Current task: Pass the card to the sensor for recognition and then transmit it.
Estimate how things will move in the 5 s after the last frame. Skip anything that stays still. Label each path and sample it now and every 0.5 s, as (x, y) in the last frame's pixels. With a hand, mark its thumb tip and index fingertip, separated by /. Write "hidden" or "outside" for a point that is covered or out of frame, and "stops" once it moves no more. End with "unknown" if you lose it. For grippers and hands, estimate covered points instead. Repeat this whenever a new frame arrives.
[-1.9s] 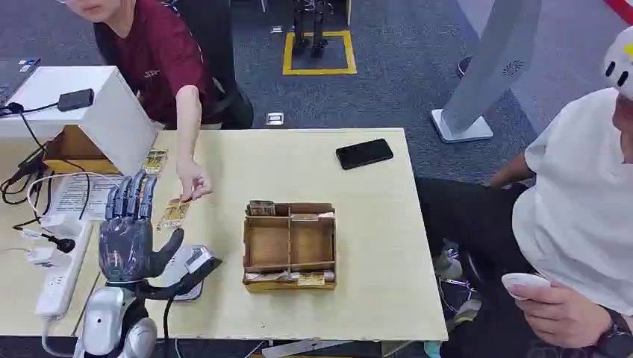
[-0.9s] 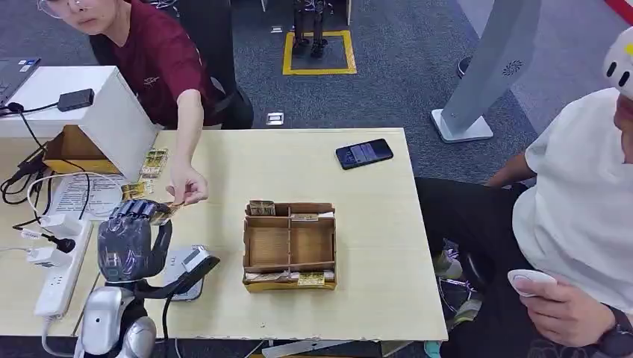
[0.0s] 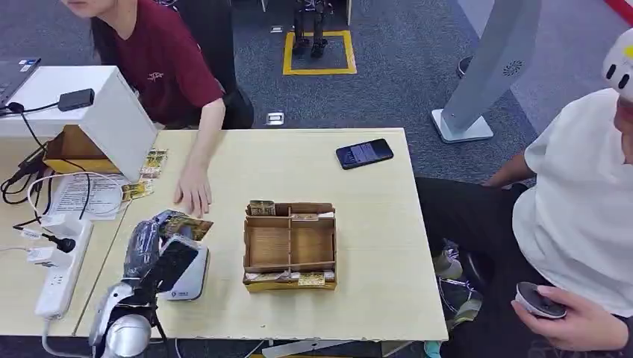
gold printed card: (188, 227) (176, 232) (163, 237) (162, 242) (162, 247) (166, 255) (170, 260) (173, 261) (176, 261) (188, 250) (165, 209)
yellow patterned card: (136, 189) (139, 190) (141, 192) (143, 183) (145, 173) (147, 165) hidden hidden hidden hidden hidden
white VR controller: (542, 303) (535, 323) (527, 344) (524, 338) (523, 331) (528, 324) (523, 320) (514, 319) (507, 318) (543, 304) (502, 272)
left robot hand: (186, 229)/(180, 218) (174, 233)/(168, 223) (161, 237)/(155, 227) (161, 241)/(155, 232) (161, 246)/(155, 237) (165, 253)/(159, 244) (168, 257)/(162, 249) (175, 258)/(167, 249) (180, 258)/(171, 249) (186, 247)/(174, 239) (160, 207)/(146, 200)
human hand on the left: (176, 202)/(188, 214) (161, 202)/(171, 212) (145, 202)/(153, 211) (140, 186)/(142, 196) (138, 169)/(135, 180) (144, 149)/(142, 166) (143, 155)/(141, 173) (141, 158)/(140, 175) stops
human hand on the right: (538, 289)/(512, 303) (529, 310)/(506, 324) (520, 331)/(500, 346) (518, 324)/(498, 340) (517, 317)/(498, 333) (522, 311)/(502, 324) (518, 307)/(498, 320) (507, 307)/(490, 322) (500, 305)/(484, 321) (549, 295)/(514, 300) (502, 260)/(473, 269)

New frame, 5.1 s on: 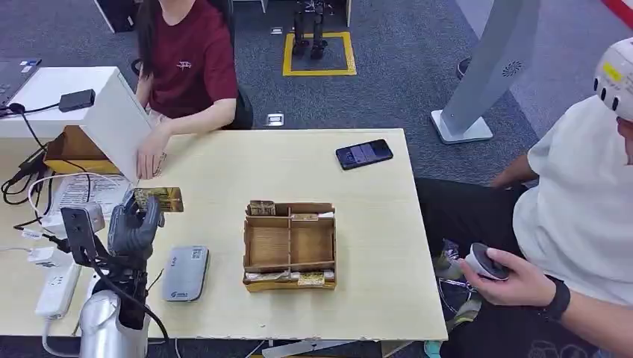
gold printed card: (158, 200) (152, 170) (151, 159) (151, 152) (151, 162) stops
white VR controller: (490, 264) (455, 261) (459, 265) (480, 265) (562, 243) (608, 230) (571, 240) (550, 245) (544, 247) stops
left robot hand: (153, 198)/(139, 191) (150, 168)/(136, 162) (151, 159)/(139, 151) (158, 153)/(138, 139) (191, 173)/(141, 133) (238, 229)/(207, 164) (262, 279)/(259, 215) (269, 304)/(282, 249) (268, 303)/(283, 250) (267, 297)/(280, 244) (267, 295)/(279, 241)
human hand on the left: (139, 160)/(139, 178) (151, 150)/(160, 158) (158, 153)/(167, 157) (163, 153)/(171, 157) (159, 151)/(160, 161) (142, 163)/(140, 175) (144, 162)/(138, 177) (147, 156)/(139, 175) (143, 157)/(139, 174) (138, 160)/(139, 173) (145, 161)/(143, 175)
human hand on the right: (488, 252)/(461, 262) (450, 248)/(429, 261) (457, 252)/(434, 267) (481, 250)/(454, 265) (565, 229)/(534, 233) (610, 219)/(580, 214) (572, 225)/(548, 224) (552, 231)/(528, 231) (549, 235)/(522, 235) stops

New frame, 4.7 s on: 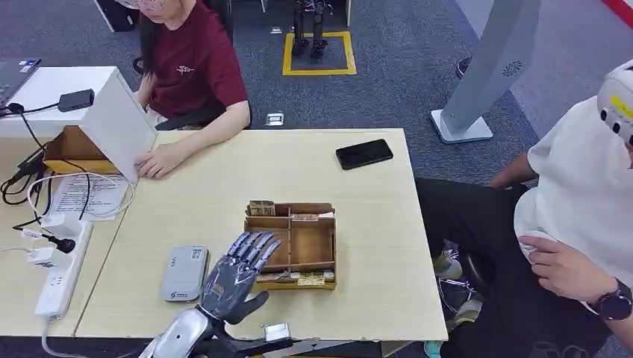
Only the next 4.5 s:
tan printed card: (269, 278) (269, 278) (269, 278) (269, 278) (269, 278) (259, 259) (234, 213) (169, 115) (166, 107) (165, 113)
white VR controller: (540, 249) (540, 248) (541, 247) (544, 246) (546, 245) (561, 235) (595, 212) (517, 228) (501, 241) (501, 248)
left robot hand: (266, 295)/(279, 241) (268, 295)/(279, 241) (269, 294)/(278, 245) (269, 289)/(274, 254) (268, 285)/(271, 263) (259, 262)/(260, 249) (237, 211)/(237, 200) (171, 113)/(169, 96) (172, 106)/(168, 90) (175, 114)/(170, 98)
human hand on the left: (136, 161)/(139, 173) (151, 161)/(146, 176) (158, 159)/(148, 175) (154, 156)/(143, 169) (151, 152)/(139, 164) (148, 153)/(140, 162) (146, 158)/(148, 167) (159, 157)/(158, 167) (174, 139)/(171, 148) (179, 116)/(178, 125)
human hand on the right: (549, 238)/(519, 239) (549, 237)/(520, 237) (550, 236)/(521, 236) (554, 235)/(523, 236) (558, 235)/(526, 236) (572, 225)/(538, 228) (603, 202)/(566, 207) (535, 220)/(492, 228) (520, 230)/(476, 242) (519, 236)/(476, 248)

